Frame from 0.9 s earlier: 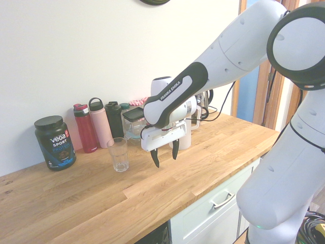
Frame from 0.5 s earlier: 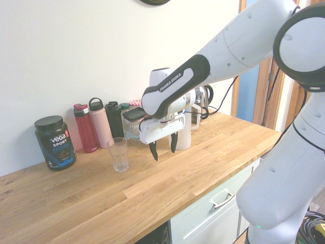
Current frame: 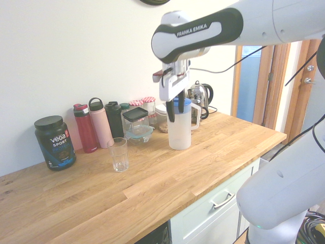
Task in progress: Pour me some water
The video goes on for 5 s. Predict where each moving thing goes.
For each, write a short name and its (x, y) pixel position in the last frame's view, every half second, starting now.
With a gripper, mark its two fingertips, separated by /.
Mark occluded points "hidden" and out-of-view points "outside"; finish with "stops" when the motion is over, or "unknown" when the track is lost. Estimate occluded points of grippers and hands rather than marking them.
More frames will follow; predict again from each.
translucent pitcher with blue lid: (180, 124) (180, 124) (180, 124) (180, 124) (180, 124) (181, 124) (181, 124) (173, 122) (163, 120) (153, 117) (152, 123)
white gripper with black fingers: (173, 122)/(181, 113) (190, 100)/(195, 90) (192, 105)/(197, 96) (192, 113)/(198, 105) (193, 116)/(199, 108) (193, 117)/(197, 110) (194, 116)/(196, 112) (187, 112)/(189, 108) (177, 106)/(178, 103) (167, 101)/(168, 97) (162, 106)/(162, 102)

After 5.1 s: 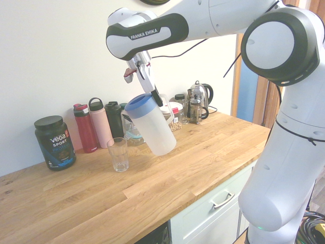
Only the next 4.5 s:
translucent pitcher with blue lid: (152, 124) (152, 129) (152, 133) (151, 137) (149, 129) (148, 120) (166, 114) (187, 114) (190, 116) (191, 121)
white gripper with black fingers: (161, 106)/(161, 103) (159, 111)/(159, 107) (156, 115)/(156, 111) (154, 118)/(154, 115) (154, 111)/(154, 108) (155, 102)/(156, 99) (176, 101)/(178, 98) (198, 106)/(201, 103) (200, 112)/(206, 109) (200, 117)/(207, 113)

